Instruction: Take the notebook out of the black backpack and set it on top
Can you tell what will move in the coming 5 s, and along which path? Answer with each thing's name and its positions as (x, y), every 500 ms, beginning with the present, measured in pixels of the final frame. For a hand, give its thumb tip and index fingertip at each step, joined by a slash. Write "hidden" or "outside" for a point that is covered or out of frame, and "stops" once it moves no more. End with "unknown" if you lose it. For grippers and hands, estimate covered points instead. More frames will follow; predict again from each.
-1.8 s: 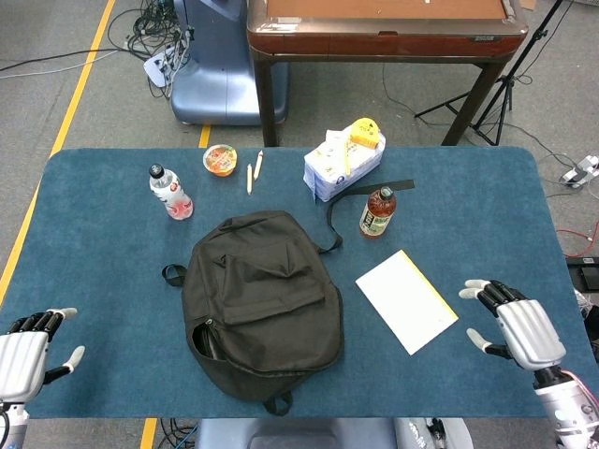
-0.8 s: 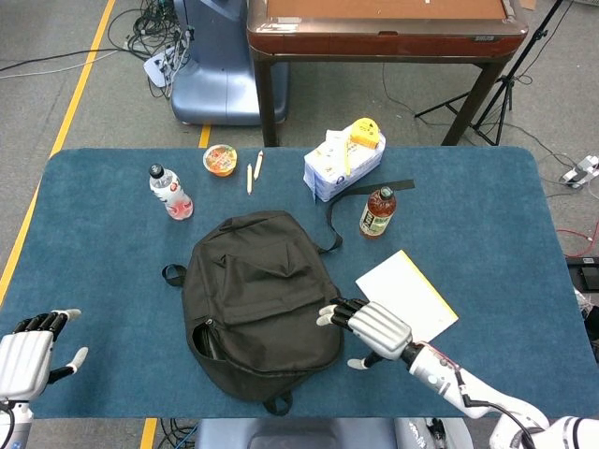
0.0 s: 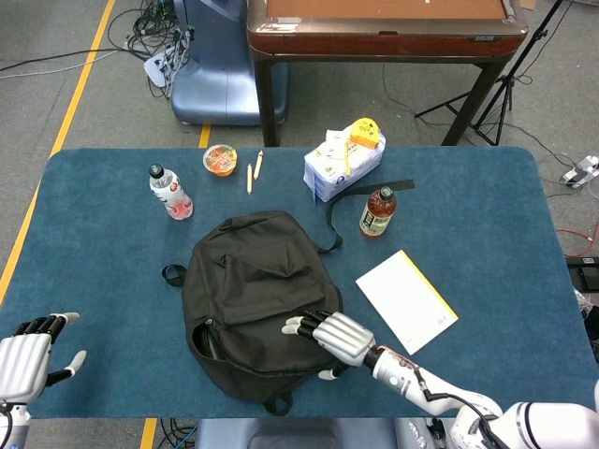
left robot hand: (84, 353)/(78, 316) (82, 353)/(76, 317) (83, 352)/(76, 317) (81, 354)/(74, 318) (82, 349)/(76, 313) (104, 334)/(102, 301) (139, 330)/(141, 303) (182, 344)/(187, 324) (215, 355)/(222, 336) (233, 362)/(244, 343) (235, 355)/(248, 333)
right robot hand: (319, 375)/(283, 330) (312, 361)/(279, 313) (305, 349)/(274, 303) (292, 342)/(261, 302) (277, 320)/(260, 300) (268, 298)/(258, 285) (263, 280)/(254, 268) (259, 270)/(249, 259) (255, 266)/(246, 254) stops

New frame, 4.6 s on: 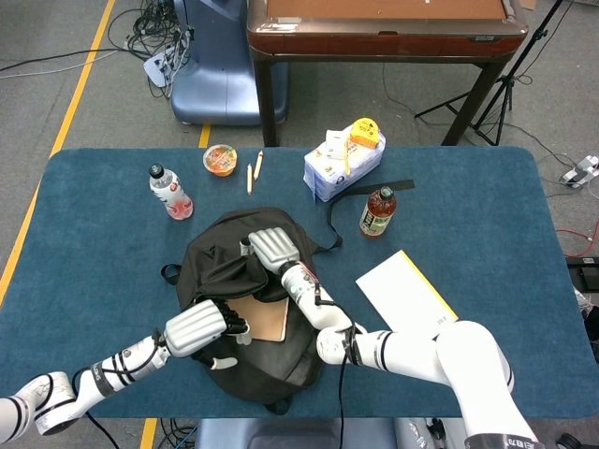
left robot hand: (236, 361)/(247, 341) (235, 354)/(249, 331) (229, 346)/(246, 323) (218, 337)/(235, 314) (212, 331)/(229, 304) (219, 344)/(234, 311) (230, 345)/(247, 315) (227, 332)/(252, 311) (225, 332)/(255, 314) (221, 329)/(250, 311) (224, 328)/(255, 307)

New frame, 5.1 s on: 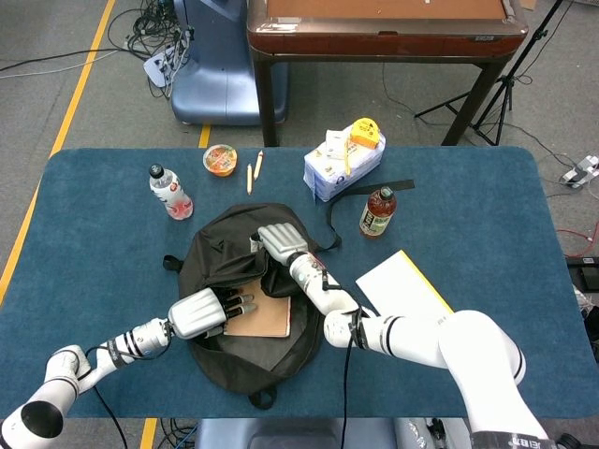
brown spiral notebook: (256, 297) (261, 294) (262, 293) (266, 293) (269, 290) (268, 293) (262, 297) (251, 295) (229, 298) (199, 281) (155, 254)
left robot hand: (226, 328)/(256, 307) (235, 330)/(264, 305) (238, 332)/(268, 306) (244, 333)/(273, 309) (249, 326)/(262, 307) (256, 325)/(263, 311) (253, 328)/(259, 314) (230, 321)/(233, 305) (197, 307)/(198, 293) (150, 290)/(151, 276) (115, 266)/(114, 250)
right robot hand: (262, 259)/(253, 249) (264, 257)/(256, 247) (266, 258)/(258, 248) (268, 257)/(259, 247) (270, 255)/(261, 245) (271, 253)/(262, 242) (271, 252)/(261, 241) (273, 252)/(264, 241) (274, 254)/(265, 243) (275, 257)/(266, 246) (272, 268)/(264, 256)

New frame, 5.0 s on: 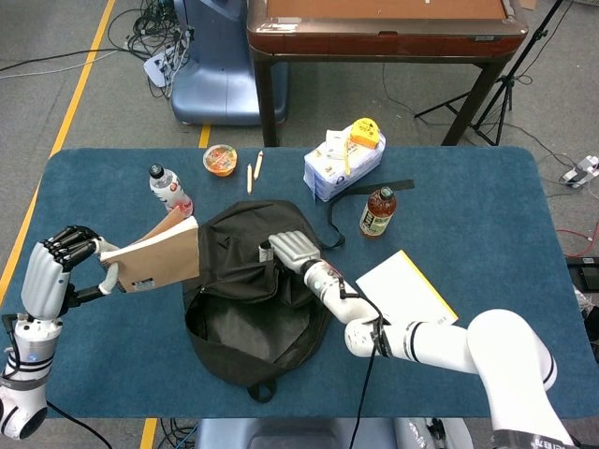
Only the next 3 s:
brown spiral notebook: (155, 254) (155, 244) (174, 242) (207, 262) (223, 307) (226, 317) (226, 317)
left robot hand: (115, 266)/(114, 250) (121, 250)/(120, 235) (148, 246)/(147, 231) (189, 269)/(189, 253) (202, 309)/(206, 259) (132, 294)/(126, 249) (72, 317)/(59, 281)
right robot hand: (272, 268)/(264, 256) (275, 312)/(255, 270) (308, 315)/(273, 257) (351, 303)/(320, 237) (381, 296)/(356, 228) (402, 301)/(382, 245) (431, 309)/(418, 270)

